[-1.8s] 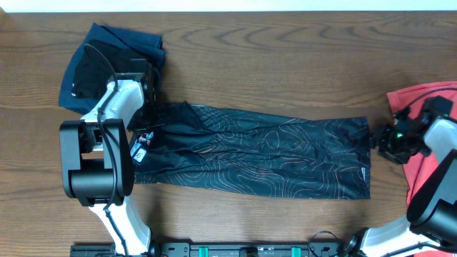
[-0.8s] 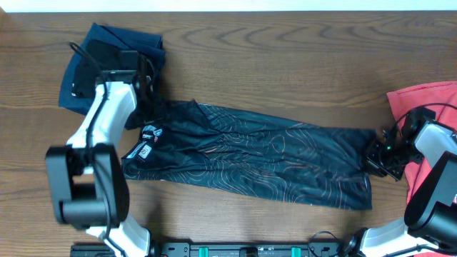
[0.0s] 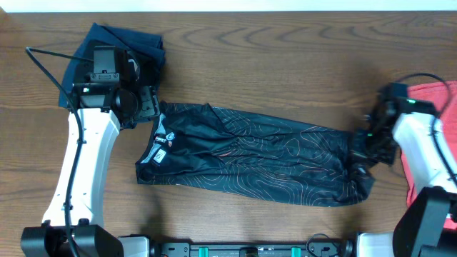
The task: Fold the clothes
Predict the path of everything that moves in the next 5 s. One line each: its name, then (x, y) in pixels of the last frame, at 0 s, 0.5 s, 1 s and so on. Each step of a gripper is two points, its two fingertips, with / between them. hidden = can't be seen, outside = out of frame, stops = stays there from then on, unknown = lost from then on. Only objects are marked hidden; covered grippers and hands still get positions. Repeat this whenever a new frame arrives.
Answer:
robot's right gripper: (353, 160)/(353, 160) (317, 157)/(318, 157) (320, 140)/(329, 143) (349, 149)/(349, 149) (308, 124)/(308, 124) (324, 150)/(324, 150) (309, 190)/(309, 190) (341, 174)/(341, 174) (308, 200)/(308, 200) (318, 147)/(332, 154) (318, 149)/(318, 149)

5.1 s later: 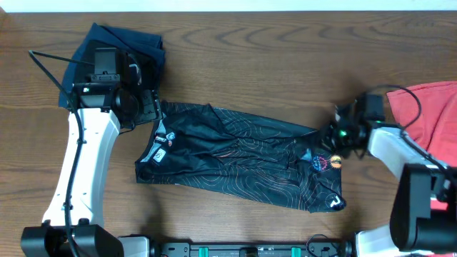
black printed jersey: (239, 156) (239, 155) (239, 155) (247, 154) (260, 152) (272, 150) (266, 150) (257, 149) stops
robot's right gripper: (310, 139)/(310, 139) (308, 116)/(311, 119) (336, 149)/(349, 159) (322, 166)/(328, 169) (325, 171)/(325, 171) (358, 143)/(358, 143) (320, 138)/(320, 138) (288, 130)/(299, 135) (323, 130)/(323, 131) (332, 141)/(332, 141) (297, 121)/(297, 121)

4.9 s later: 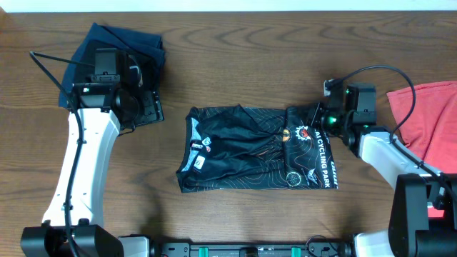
black printed jersey: (256, 148) (257, 148) (257, 148) (257, 148) (258, 149) (259, 153) (241, 151) (243, 155) (255, 160) stops
robot's left gripper: (132, 118)/(158, 111) (134, 124)/(161, 116) (158, 149)/(184, 139) (166, 155)/(191, 145) (181, 151)/(202, 142) (212, 154)/(213, 154) (178, 137)/(178, 136) (239, 139)/(240, 139) (271, 155)/(277, 157) (266, 149)/(285, 154) (220, 136)/(241, 139)
robot's right gripper: (297, 112)/(297, 112) (296, 158)/(296, 158) (293, 146)/(293, 146) (318, 136)/(326, 138) (313, 137)/(322, 139) (313, 137)/(322, 139) (315, 137)/(324, 139) (315, 137)/(324, 139) (315, 136)/(324, 139) (310, 136)/(320, 138) (267, 144)/(280, 138)

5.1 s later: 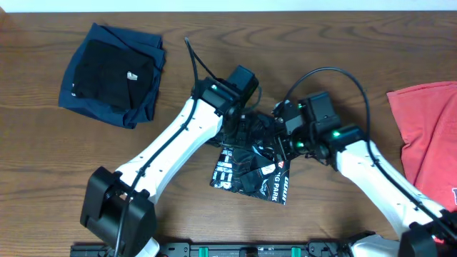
black printed jersey: (254, 158) (256, 158) (270, 148) (271, 148) (272, 148) (274, 149) (275, 149) stops
robot's left gripper: (219, 140)/(240, 144) (219, 144)/(240, 147) (227, 155)/(248, 158) (237, 171)/(240, 172) (236, 168)/(247, 170) (241, 170)/(242, 170) (241, 171)/(242, 171) (238, 171)/(250, 173) (248, 171)/(257, 172) (248, 168)/(250, 168) (242, 170)/(253, 171)
robot's right gripper: (264, 147)/(278, 140) (276, 142)/(276, 142) (292, 130)/(301, 130) (292, 154)/(303, 154) (297, 146)/(304, 145) (262, 149)/(276, 144) (299, 160)/(301, 160) (299, 152)/(314, 151) (290, 157)/(290, 157) (313, 178)/(328, 178) (297, 129)/(309, 129)

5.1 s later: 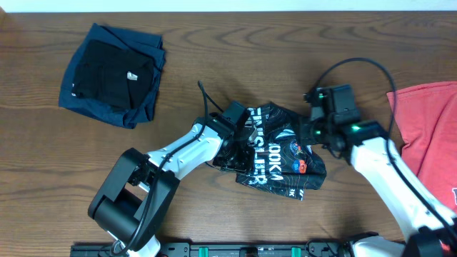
robot's left gripper: (242, 170)/(253, 171) (242, 170)/(253, 171) (242, 169)/(253, 171) (242, 169)/(253, 171) (242, 169)/(253, 171) (237, 173)/(253, 175) (244, 175)/(245, 175) (227, 171)/(229, 171) (208, 171)/(219, 170) (242, 164)/(245, 163) (243, 165)/(246, 165)
robot's right gripper: (290, 130)/(303, 128) (286, 138)/(287, 138) (312, 122)/(329, 125) (289, 127)/(306, 126) (303, 124)/(303, 124) (316, 126)/(331, 131) (311, 155)/(326, 160) (305, 185)/(306, 185) (303, 185)/(313, 188) (305, 118)/(306, 118) (296, 134)/(296, 134)

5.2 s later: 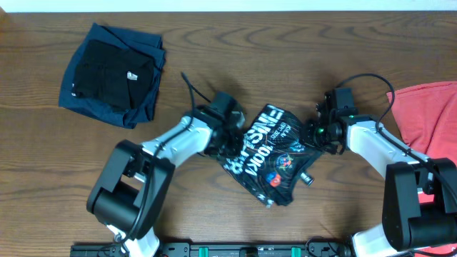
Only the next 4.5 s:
black printed jersey: (271, 153) (273, 155) (273, 155) (277, 155) (281, 155) (281, 151) (287, 153) (230, 122) (174, 90) (129, 64)
robot's left gripper: (235, 153)/(238, 153) (199, 129)/(208, 127) (207, 150)/(226, 144) (229, 174)/(251, 162) (252, 165)/(268, 158) (260, 150)/(263, 149) (275, 143)/(275, 143) (225, 21)/(226, 21) outside (103, 78)/(112, 62)
robot's right gripper: (302, 143)/(302, 143) (306, 149)/(310, 151) (298, 130)/(302, 130) (290, 146)/(291, 146) (291, 146)/(291, 146) (291, 146)/(291, 146) (301, 150)/(301, 150) (313, 128)/(314, 128) (314, 133)/(314, 133) (314, 136)/(314, 136)

